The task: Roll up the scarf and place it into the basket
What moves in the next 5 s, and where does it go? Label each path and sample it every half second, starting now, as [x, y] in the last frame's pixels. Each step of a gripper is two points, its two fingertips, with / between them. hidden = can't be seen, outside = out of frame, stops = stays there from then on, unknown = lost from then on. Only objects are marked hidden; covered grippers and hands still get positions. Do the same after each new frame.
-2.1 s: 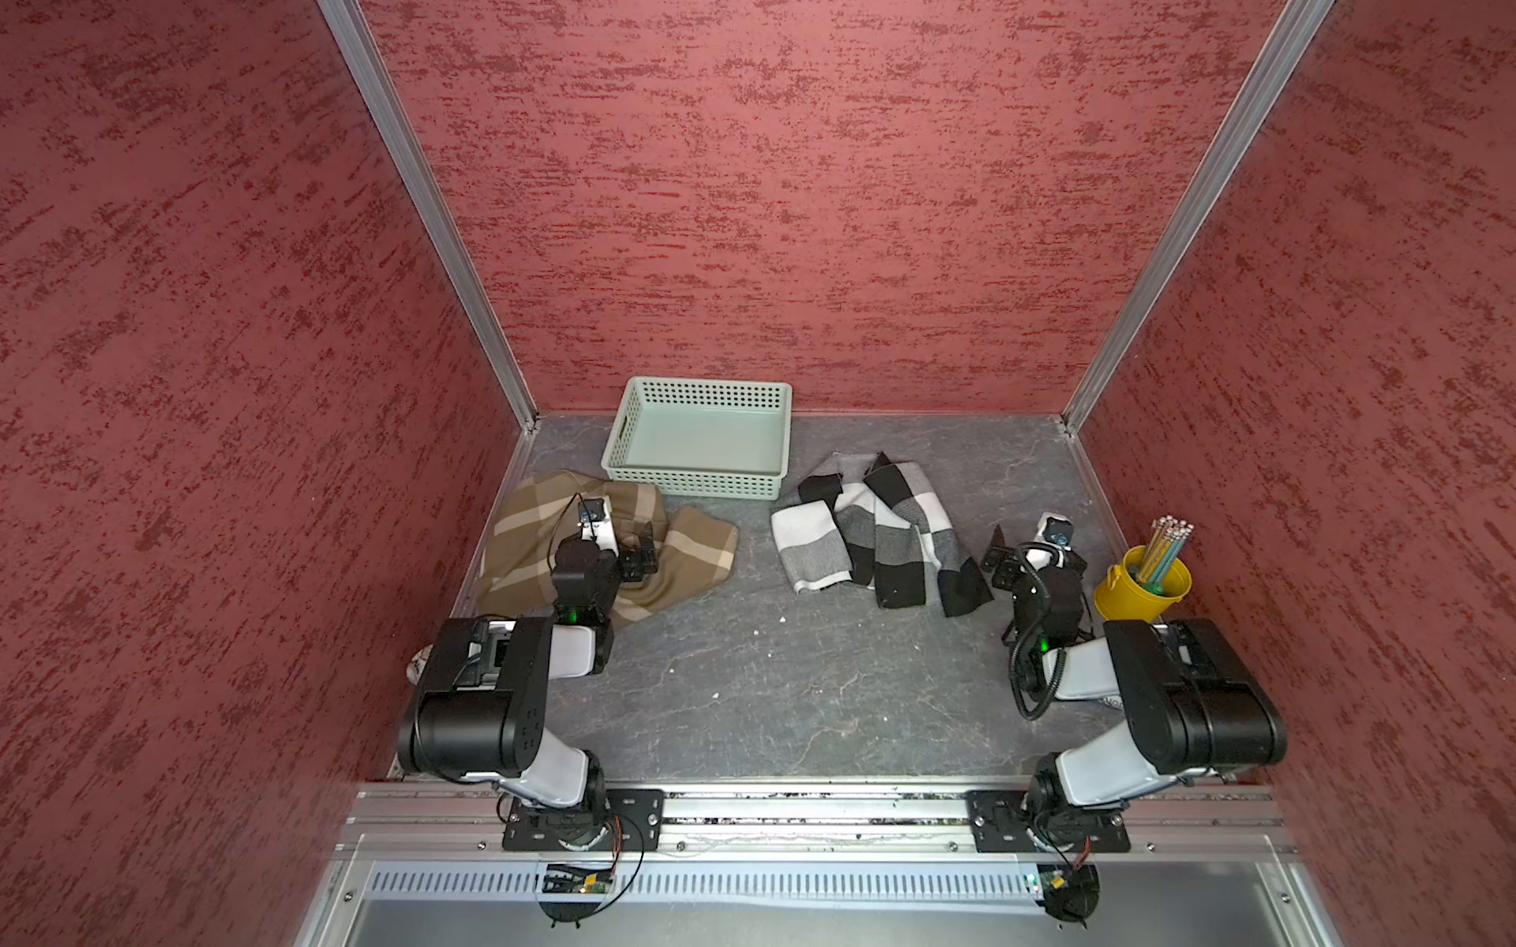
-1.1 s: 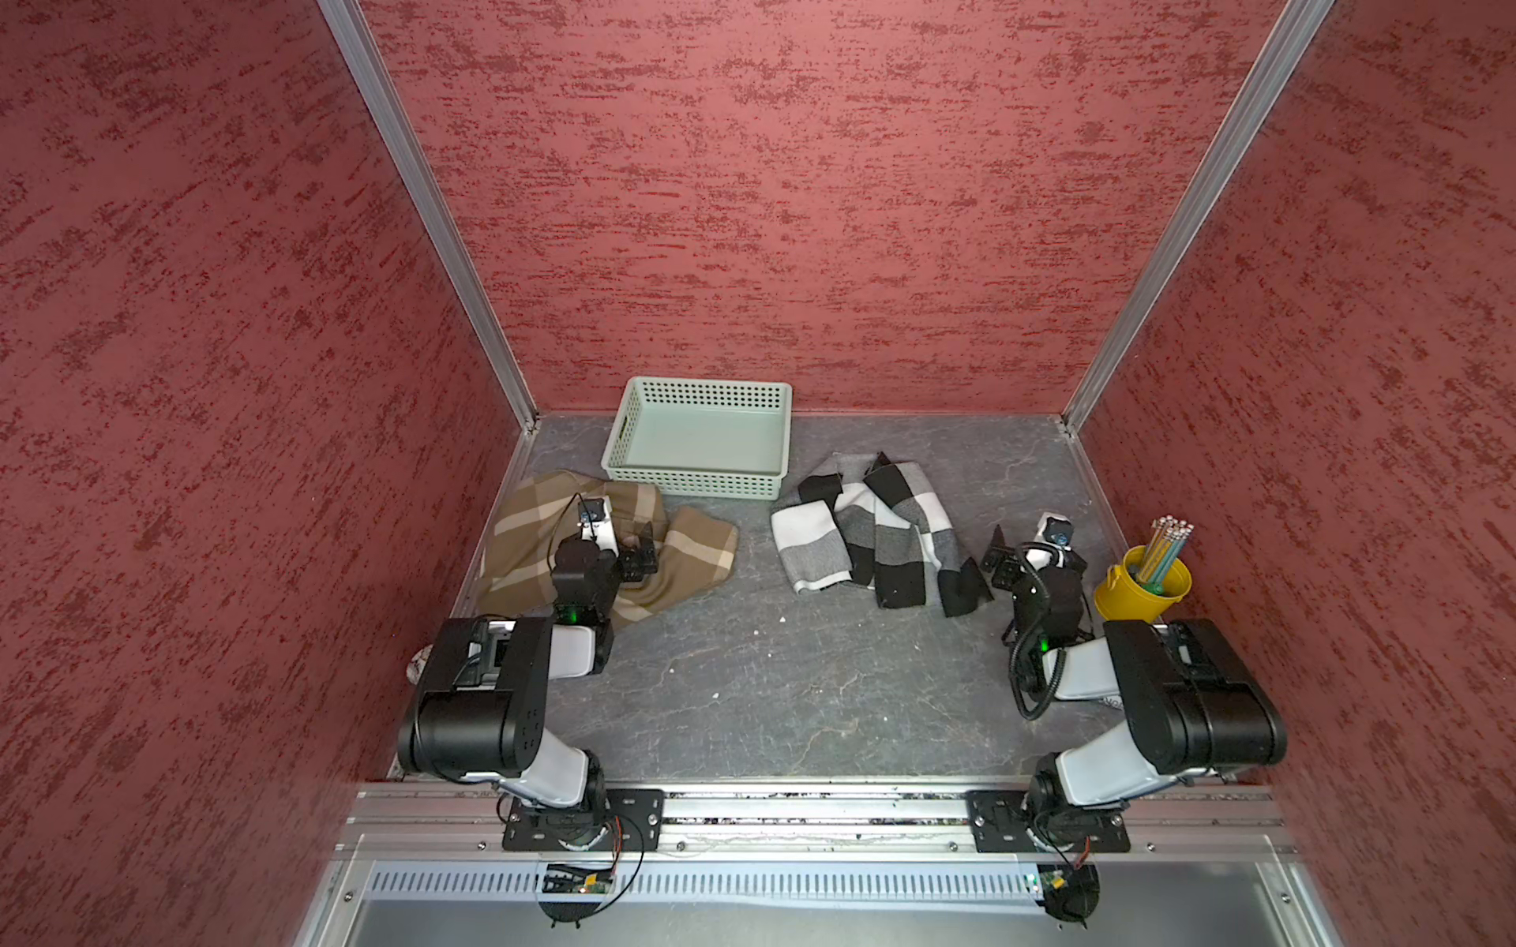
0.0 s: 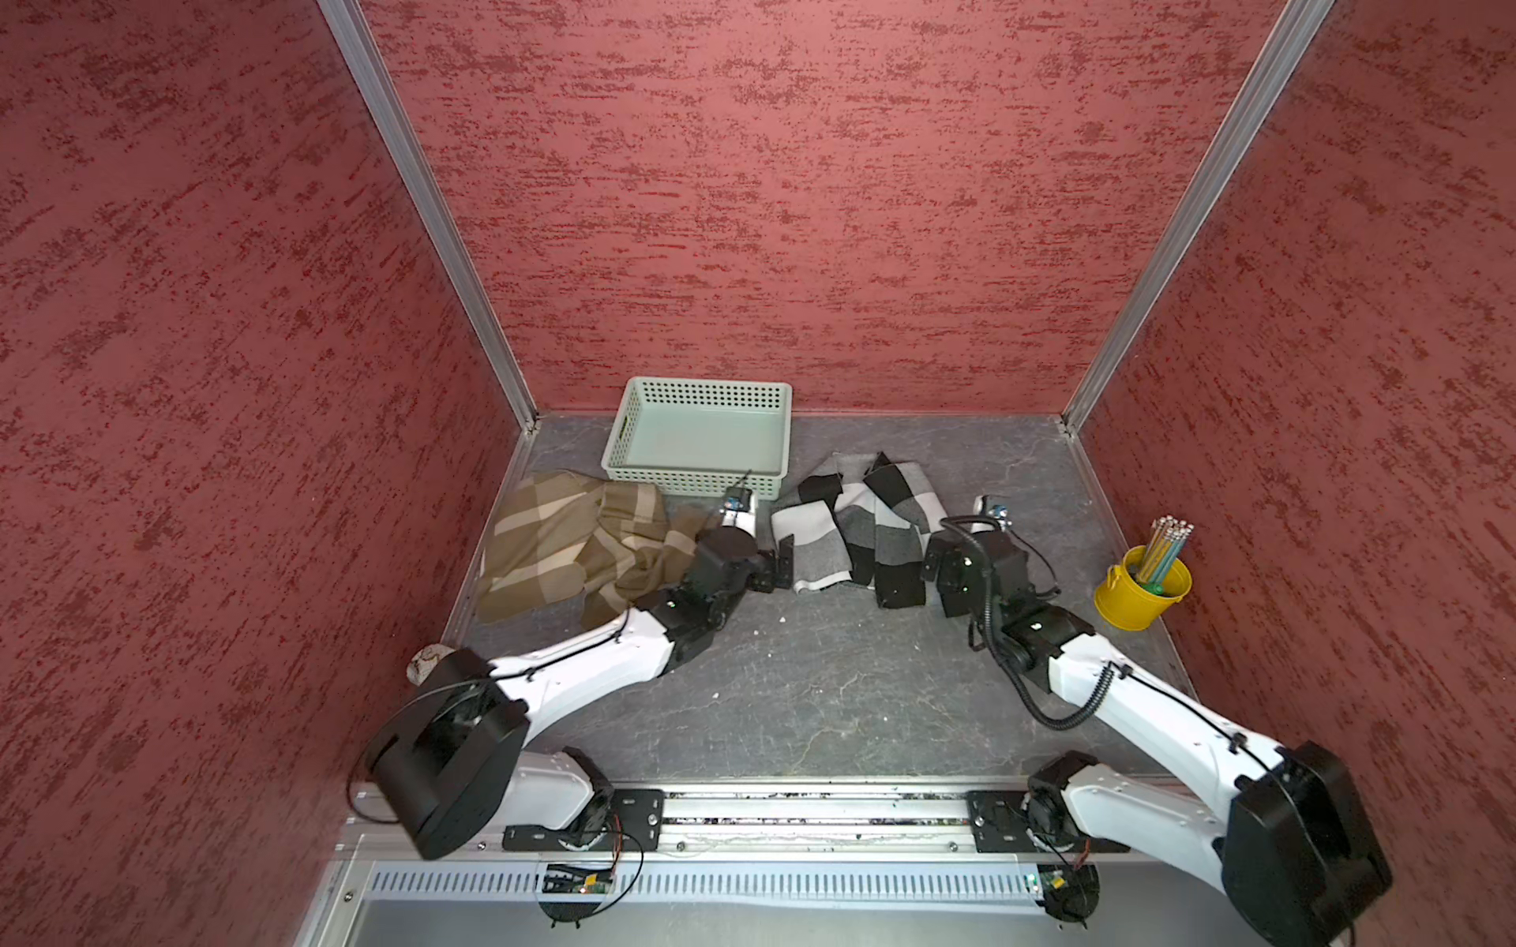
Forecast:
robot's left gripper: [736, 530]/[792, 539] [773, 536]/[829, 545] [763, 544]/[819, 550] [773, 545]/[829, 550] [806, 549]/[855, 554] [811, 571]/[860, 581] [786, 578]/[831, 586] [802, 574]/[811, 575] [807, 551]/[809, 551] stops
robot's right gripper: [930, 541]/[988, 548] [873, 578]/[915, 580] [881, 581]/[895, 583] [930, 552]/[930, 552] [924, 585]/[924, 585] [920, 591]/[921, 591] [920, 594]/[921, 594] [918, 594]/[922, 594] [907, 605]/[928, 608] [901, 592]/[925, 596] [915, 590]/[929, 592]

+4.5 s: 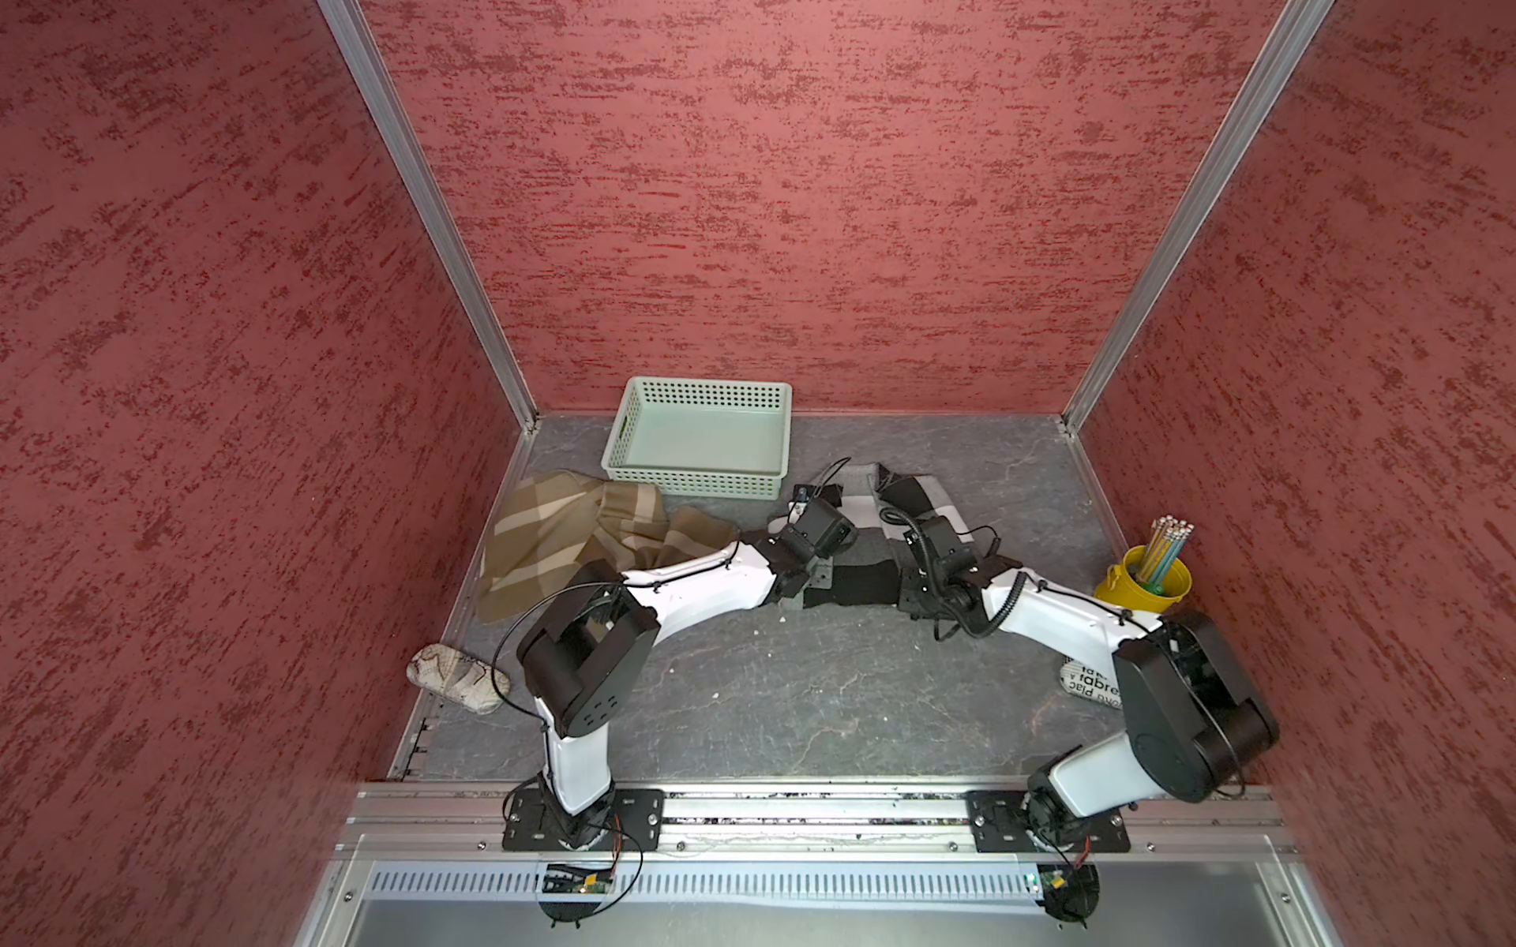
black, white and gray checkered scarf: [881, 540] [881, 540] [877, 542] [841, 518] [796, 487] [751, 457] [763, 528] [775, 599] [777, 613] [774, 615] [763, 618]
robot's left gripper: [805, 558]/[807, 558] [802, 560]/[803, 560] [776, 552]/[777, 552] [673, 502]/[675, 501] [485, 434]/[487, 433] [426, 382]/[427, 380] [494, 578]/[494, 576] [530, 618]/[530, 616] [575, 604]/[575, 603] [541, 628]/[577, 574] [636, 544]/[686, 517]
robot's right gripper: [901, 592]/[925, 596] [915, 590]/[929, 592] [944, 579]/[944, 579] [1008, 512]/[1008, 512] [1119, 443]/[1119, 443] [1098, 396]/[1098, 396] [1087, 552]/[1087, 552] [1085, 584]/[1085, 584] [1060, 579]/[1060, 579] [1026, 558]/[1026, 558] [985, 548]/[985, 548]

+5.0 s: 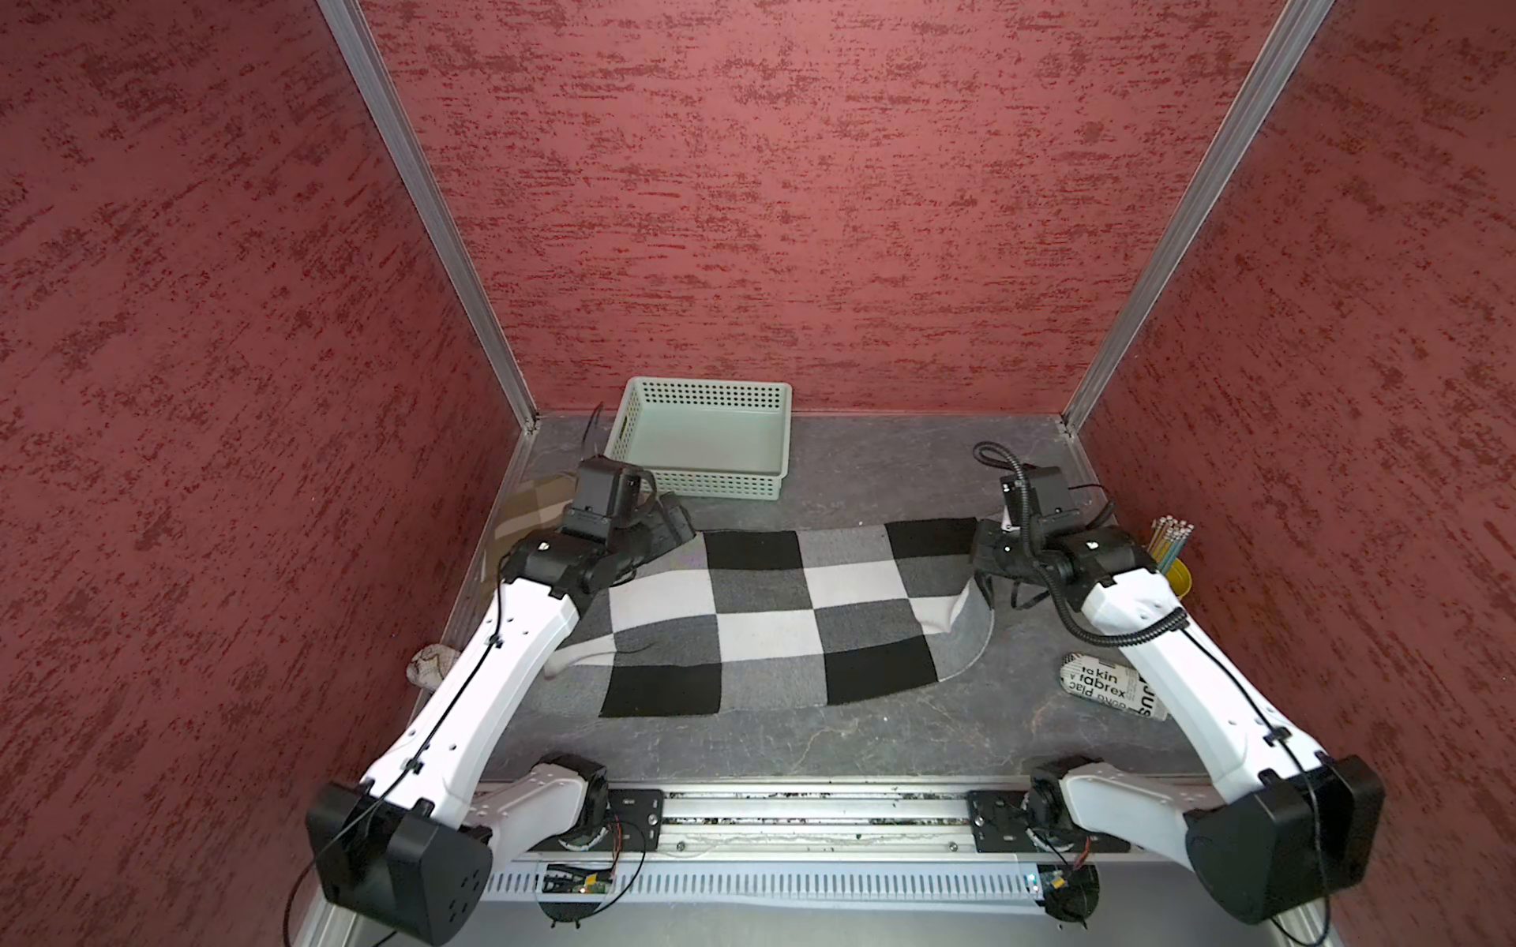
robot's left gripper: [636, 544]/[686, 517] [714, 577]/[746, 560] [822, 618]/[848, 613] [849, 637]/[875, 638] [855, 639]/[874, 640] [864, 649]/[867, 649] [872, 643]/[872, 643] [877, 640]/[877, 640] [877, 640]/[878, 640] [877, 639]/[878, 639] [949, 531]/[949, 531]
robot's right gripper: [984, 548]/[984, 548] [856, 622]/[874, 622] [888, 517]/[910, 521] [889, 505]/[908, 508] [883, 513]/[901, 514] [886, 512]/[894, 513] [886, 503]/[899, 503] [877, 508]/[890, 508] [884, 506]/[893, 505] [897, 505]/[897, 505] [1002, 383]/[1002, 383]

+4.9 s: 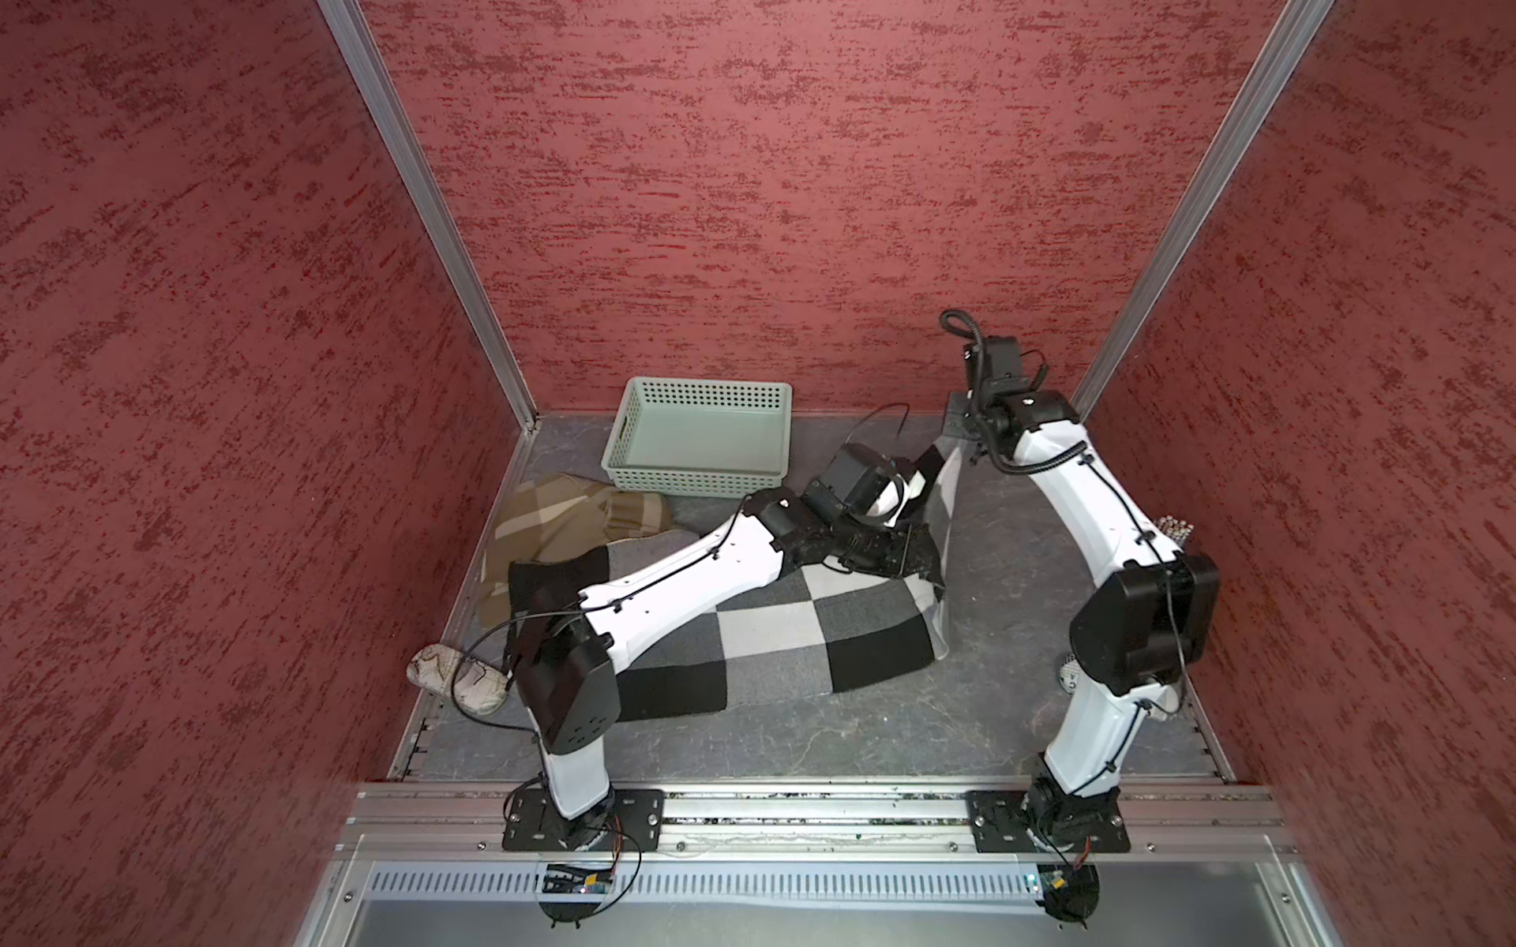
black, white and gray checkered scarf: [751, 606] [782, 592] [872, 606] [834, 620] [820, 632] [818, 621] [803, 620] [786, 632] stops
brown plaid scarf: [592, 552] [595, 554] [644, 559] [670, 561] stops
robot's left gripper: [930, 563]/[931, 563] [1028, 527]/[1028, 527] [1119, 555]/[1120, 555] [934, 542]/[934, 542] [847, 633]/[848, 633] [764, 659]/[764, 658] [699, 692]/[700, 691] [653, 721]/[653, 720] [641, 717]/[642, 716] [637, 722]/[644, 714] [610, 702]/[647, 656]
robot's right gripper: [973, 413]/[973, 413] [1082, 407]/[1082, 407] [1205, 442]/[1205, 442] [1025, 426]/[1025, 426] [885, 451]/[885, 451] [801, 446]/[801, 446] [733, 463]/[733, 463] [707, 503]/[707, 503] [673, 517]/[673, 517] [667, 542]/[667, 542] [635, 539]/[662, 526]

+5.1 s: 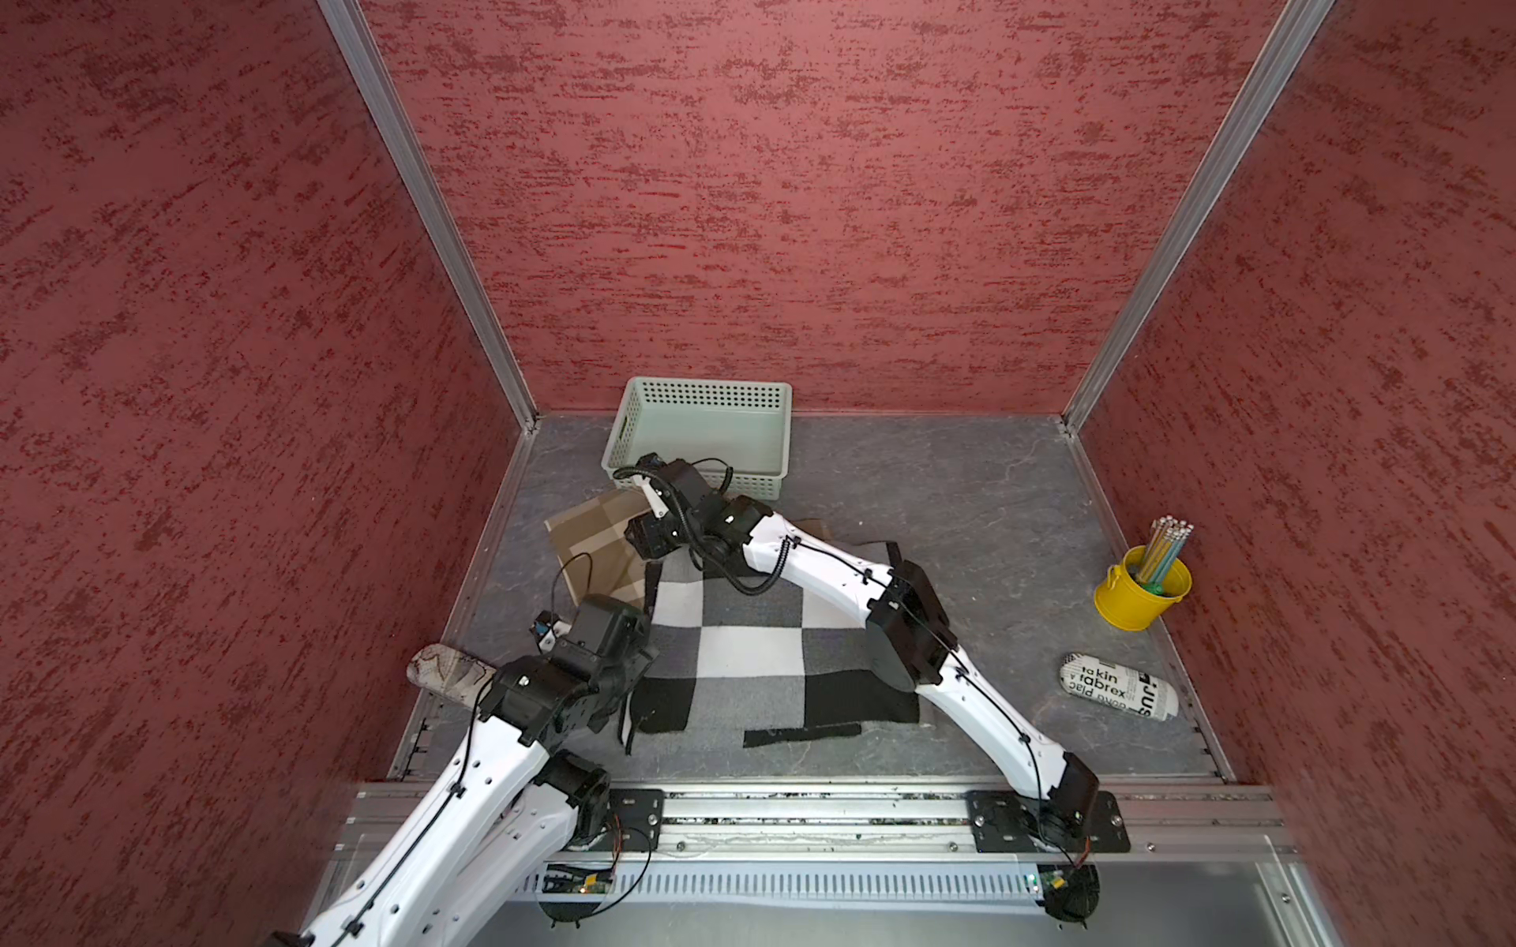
black, white and gray checkered scarf: [779, 637] [779, 637] [779, 637] [779, 637] [784, 630] [841, 619] [898, 610] [911, 610] stops
robot's left gripper: [608, 692]/[644, 647] [619, 669]/[663, 628] [633, 652]/[676, 617] [667, 630]/[679, 620] [673, 588]/[674, 587] [730, 537]/[732, 537] [850, 491]/[854, 491] [743, 541]/[781, 535] [677, 553]/[693, 541] [630, 524]/[659, 501] [740, 561]/[775, 549]
robot's right gripper: [633, 526]/[662, 513] [826, 479]/[861, 480] [906, 569]/[935, 579] [885, 571]/[903, 579] [901, 566]/[901, 566] [980, 570]/[980, 570] [1052, 609]/[1052, 609] [1050, 621]/[1050, 621] [1050, 614]/[1053, 616] [1042, 613]/[1069, 635] [921, 544]/[936, 549]

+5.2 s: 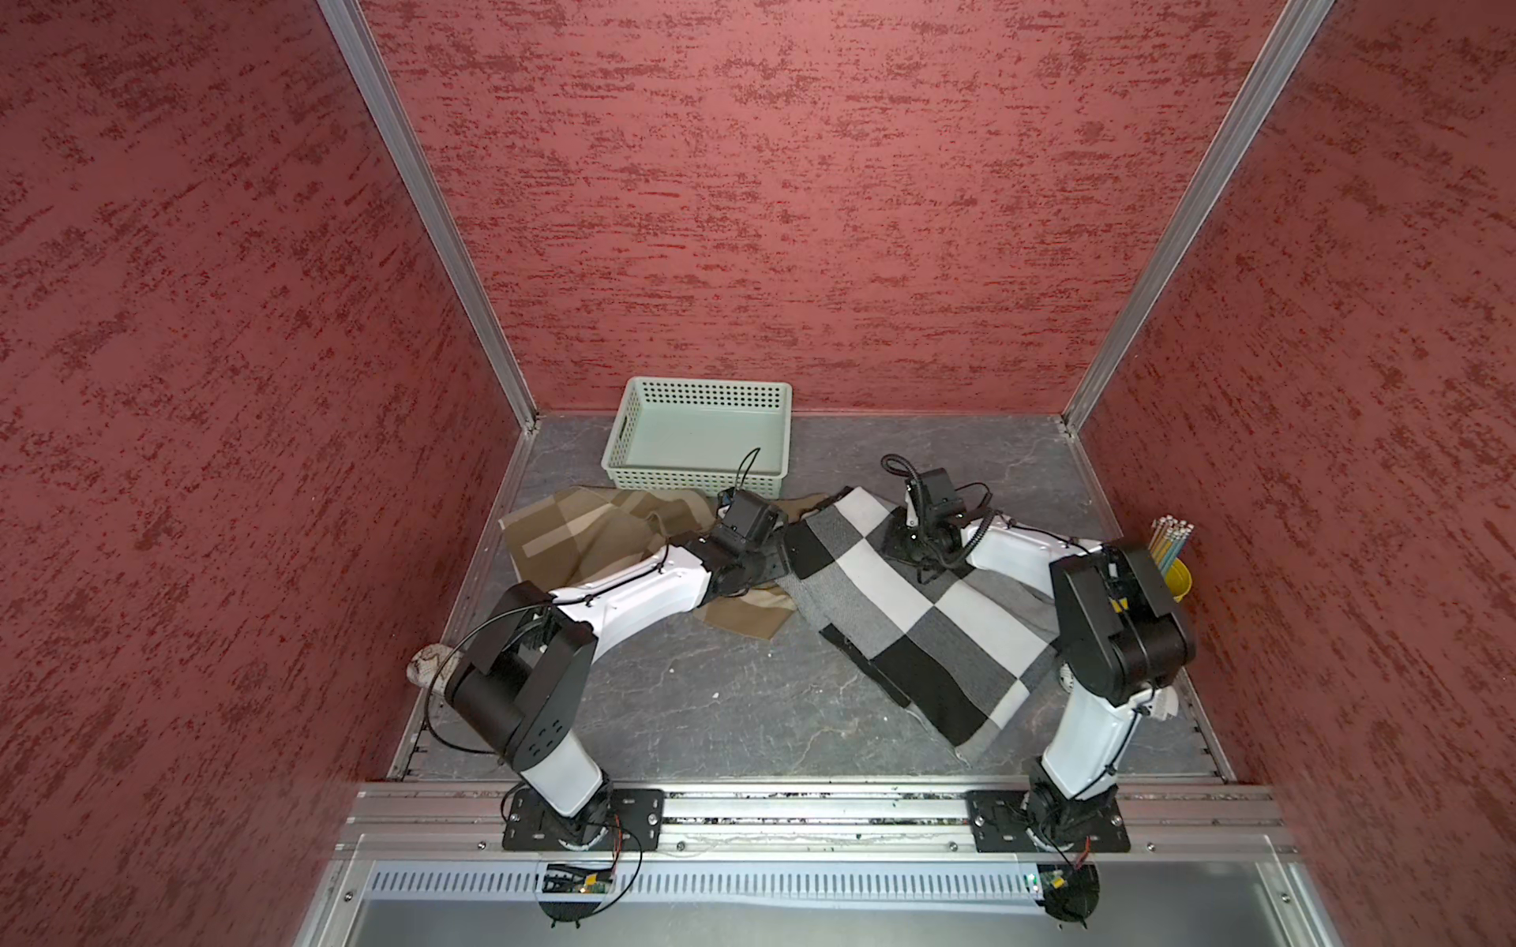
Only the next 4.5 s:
black, white and gray checkered scarf: [917, 611] [940, 580] [962, 575] [959, 575] [956, 575] [948, 574] [931, 570] stops
robot's left gripper: [749, 568]/[784, 557] [761, 557]/[795, 547] [740, 564]/[765, 554] [724, 542]/[750, 533] [848, 542]/[872, 541] [868, 532]/[887, 530] [836, 504]/[863, 503] [849, 645]/[863, 683] [856, 655]/[857, 698] [861, 649]/[861, 651]
robot's right gripper: [884, 546]/[899, 551] [938, 502]/[950, 510] [983, 505]/[995, 515] [947, 525]/[963, 537] [983, 587]/[1005, 600] [927, 656]/[948, 667] [905, 606]/[929, 620] [989, 659]/[1018, 684] [981, 671]/[1003, 702] [1006, 664]/[1009, 668]

